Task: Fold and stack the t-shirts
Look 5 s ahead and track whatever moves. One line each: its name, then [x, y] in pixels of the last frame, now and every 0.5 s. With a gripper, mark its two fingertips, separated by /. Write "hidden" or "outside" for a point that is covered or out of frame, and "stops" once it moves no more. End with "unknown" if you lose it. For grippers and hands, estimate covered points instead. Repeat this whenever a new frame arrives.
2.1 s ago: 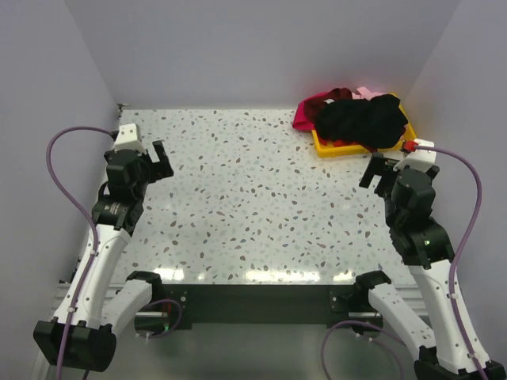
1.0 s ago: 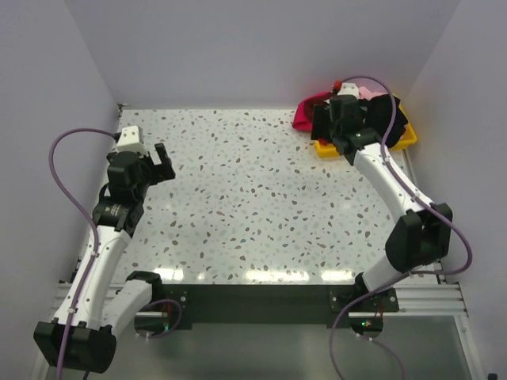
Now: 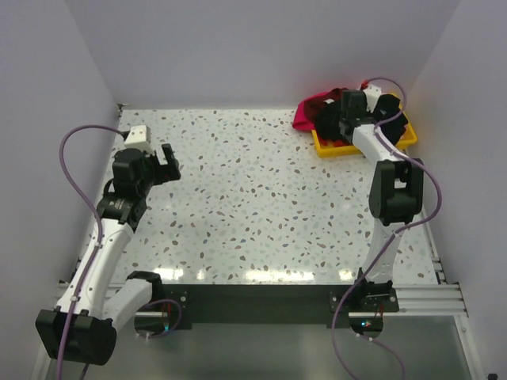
black t-shirt: [362, 121] [362, 120] [364, 116] [364, 109] [309, 130] [256, 177] [278, 202] [286, 202] [288, 202] [290, 201] [294, 198]
robot's left gripper: [148, 165]/[177, 161] [150, 167]/[178, 163] [149, 166]/[178, 162] [147, 165]/[177, 161] [144, 165]/[174, 161] [142, 165]/[172, 160] [168, 172]/[198, 171] [216, 221]/[241, 224] [223, 234]/[245, 236] [232, 232]/[240, 232] [244, 207]/[244, 207]
robot's right gripper: [346, 121]/[370, 131] [362, 125]/[362, 125] [382, 104]/[382, 104] [372, 75]/[373, 75] [308, 64]/[308, 64] [304, 93]/[304, 93] [323, 156]/[354, 159] [320, 179]/[349, 184] [315, 190]/[343, 195] [312, 194]/[340, 199] [312, 195]/[339, 200]

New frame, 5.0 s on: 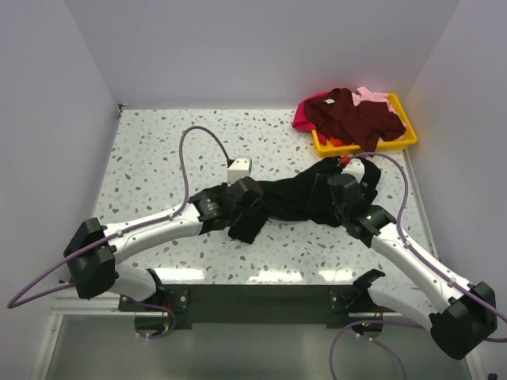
robot's left gripper: [247, 201]/[247, 201] [267, 198]/[283, 202] [230, 211]/[244, 214] [240, 205]/[253, 208] [247, 205]/[260, 210] [236, 205]/[251, 210] [231, 218]/[245, 223] [240, 210]/[252, 214] [244, 209]/[255, 212] [248, 210]/[248, 210] [235, 194]/[235, 194]
robot's right gripper: [312, 195]/[339, 200] [319, 197]/[347, 203] [319, 199]/[347, 204] [319, 199]/[347, 204] [321, 199]/[349, 205] [321, 199]/[349, 205] [322, 200]/[350, 205] stops

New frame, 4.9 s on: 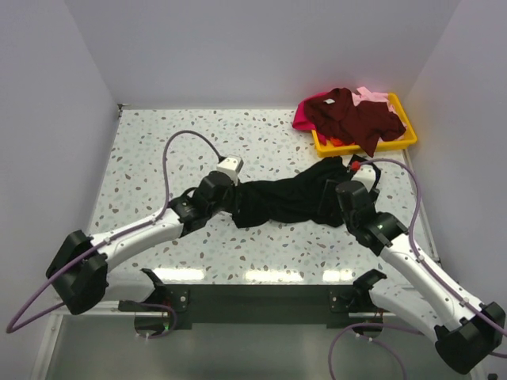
black t-shirt: [299, 197] [299, 188] [270, 191] [257, 190] [249, 189] [251, 187] [251, 187] [251, 187] [251, 187] [248, 184] [234, 170]
robot's left gripper: [241, 197]/[241, 197] [221, 167]/[221, 167] [176, 149]/[176, 149] [142, 138]/[142, 138] [138, 150]/[138, 150] [139, 152]/[139, 152] [140, 152]/[140, 152] [141, 152]/[141, 152] [141, 152]/[141, 152] [134, 153]/[134, 153] [102, 133]/[102, 133]
robot's right gripper: [324, 201]/[352, 206] [328, 199]/[355, 205] [324, 193]/[324, 193] [311, 151]/[311, 151] [269, 195]/[287, 191] [257, 241]/[273, 234] [253, 242]/[267, 237] [252, 243]/[265, 237] [265, 240]/[267, 239] [296, 216]/[296, 216] [353, 151]/[353, 151]

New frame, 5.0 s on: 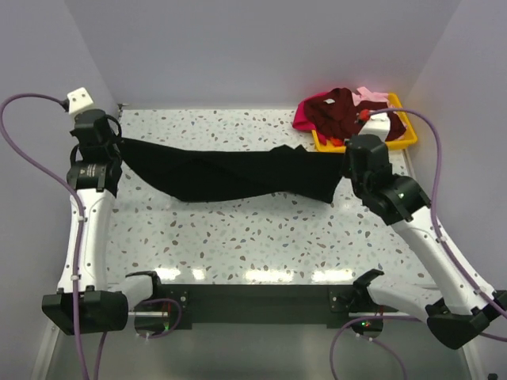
black t-shirt: [233, 172] [261, 148] [290, 155] [257, 191] [238, 136] [241, 90] [244, 188] [246, 216] stops
robot's left gripper: [102, 136]/[102, 136] [96, 72]/[96, 72] [51, 55]/[51, 55] [118, 47]/[118, 47] [118, 29]/[118, 29] [51, 26]/[51, 26] outside [115, 39]/[115, 39] [137, 71]/[163, 66] [157, 105]/[185, 101] [170, 157]/[195, 153]
robot's right gripper: [350, 155]/[350, 155] [398, 101]/[398, 101] [493, 76]/[493, 76] [395, 69]/[395, 69] [348, 54]/[348, 54] [429, 48]/[429, 48] outside [390, 65]/[390, 65] [310, 91]/[338, 89] [290, 131]/[316, 128] [268, 178]/[290, 175]

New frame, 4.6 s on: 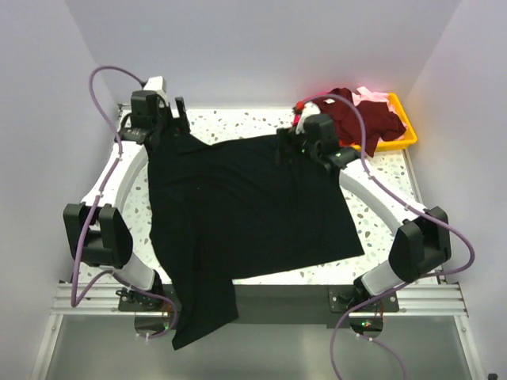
black t-shirt: [242, 216] [242, 216] [241, 212] [241, 204] [241, 199] [241, 199] [241, 199] [240, 193] [237, 182] [236, 177] [236, 177]
robot's left gripper: [162, 127]/[189, 123] [172, 163]/[196, 159] [175, 171]/[198, 167] [177, 153]/[199, 149] [183, 136]/[206, 134] [168, 175]/[193, 168] [169, 192]/[193, 183] [167, 188]/[189, 178] [170, 163]/[192, 154] [169, 141]/[191, 134] [170, 174]/[194, 166]
robot's right gripper: [276, 152]/[300, 148] [267, 182]/[289, 180] [263, 183]/[285, 184] [270, 160]/[291, 166] [270, 149]/[290, 154] [248, 178]/[270, 174] [255, 210]/[277, 206] [254, 200]/[277, 200] [253, 176]/[274, 178] [252, 171]/[274, 172] [274, 188]/[298, 189]

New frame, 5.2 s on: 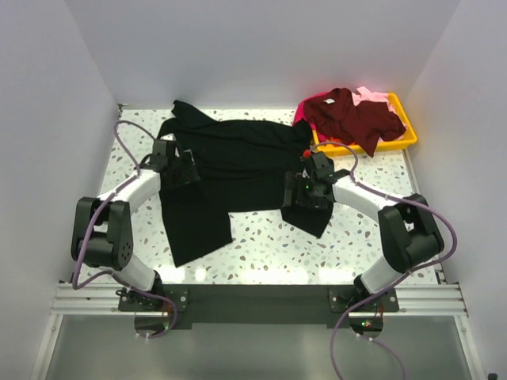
robot's left gripper: [173, 185]/[197, 177] [177, 179]/[200, 172] [179, 170]/[201, 163] [151, 207]/[173, 192] [148, 237]/[166, 218] [152, 239]/[160, 230] [157, 235]/[162, 230] [165, 229]/[165, 229] [171, 224]/[171, 224] [176, 219]/[176, 219] [178, 218]/[178, 218]
robot's right gripper: [283, 204]/[306, 207] [294, 194]/[316, 201] [304, 179]/[325, 188] [306, 171]/[328, 179] [303, 174]/[324, 182] [306, 175]/[325, 183] [305, 177]/[325, 186] [307, 175]/[327, 184] [328, 187]/[349, 199] [336, 207]/[355, 217] [338, 213]/[350, 220]

